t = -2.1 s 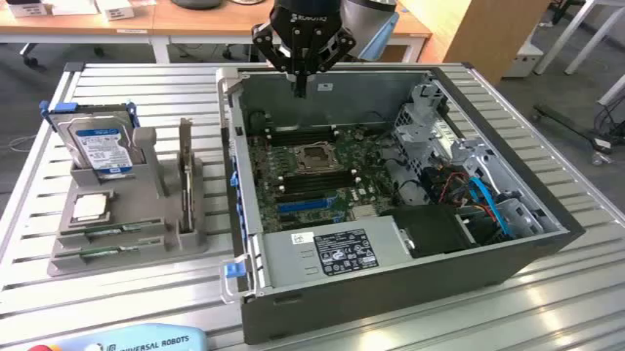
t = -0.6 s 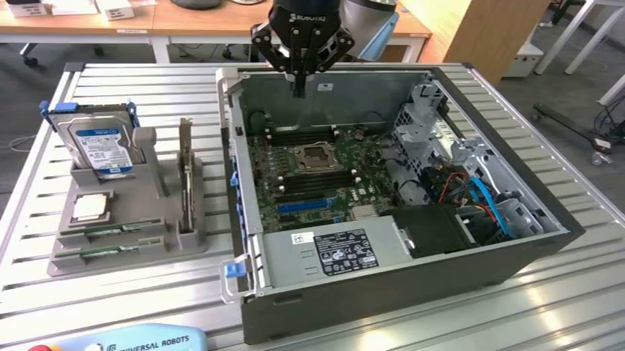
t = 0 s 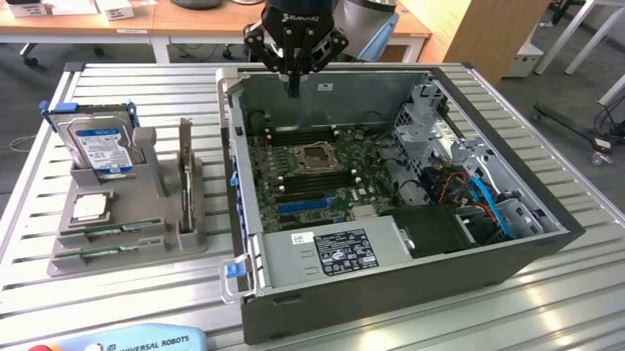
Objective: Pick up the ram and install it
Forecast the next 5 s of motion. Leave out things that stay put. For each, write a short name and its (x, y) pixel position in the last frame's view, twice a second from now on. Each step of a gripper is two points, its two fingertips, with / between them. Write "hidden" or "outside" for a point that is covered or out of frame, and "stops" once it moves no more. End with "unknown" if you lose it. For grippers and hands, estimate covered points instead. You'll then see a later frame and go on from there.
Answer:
gripper: (293, 93)/(292, 93) (287, 94)/(287, 94) (282, 94)/(282, 94) (276, 94)/(276, 94) (270, 94)/(270, 94) (265, 94)/(264, 94) (257, 95)/(257, 95) (251, 95)/(251, 95) (245, 95)/(245, 95) (239, 95)/(239, 95) (233, 96)/(232, 96)

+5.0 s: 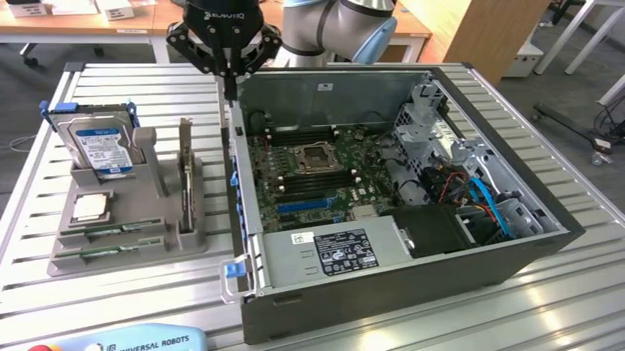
gripper: (233, 96)/(232, 96) (225, 96)/(225, 96) (217, 96)/(217, 96) (209, 96)/(209, 96) (202, 97)/(202, 97) (194, 97)/(194, 97) (187, 97)/(186, 97) (179, 97)/(179, 97) (171, 98)/(171, 98) (164, 98)/(163, 98) (156, 98)/(156, 98)

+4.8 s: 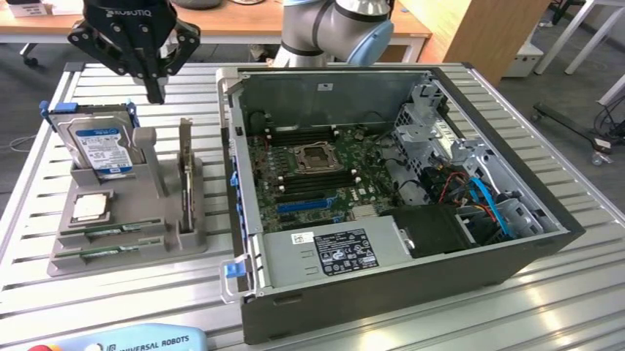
gripper: (159, 98)/(159, 98) (151, 98)/(151, 98) (143, 99)/(142, 99) (134, 99)/(134, 99) (127, 99)/(127, 99) (119, 100)/(119, 100) (112, 100)/(112, 100) (109, 100)/(109, 100) (105, 100)/(105, 100) stops

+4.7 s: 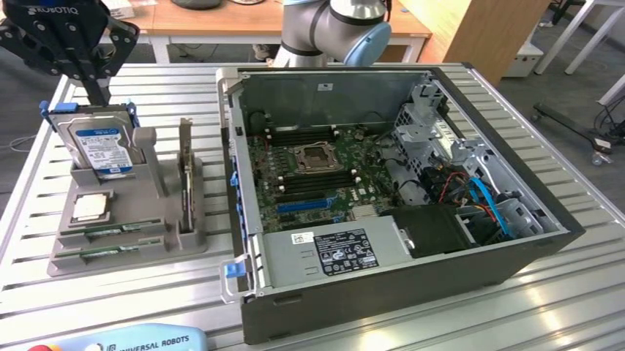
gripper: (103, 100)/(102, 100) (102, 101)/(102, 101) (101, 105)/(101, 105) (100, 108)/(100, 108) (100, 112)/(99, 112) (99, 114)/(98, 114) (98, 117)/(98, 117) stops

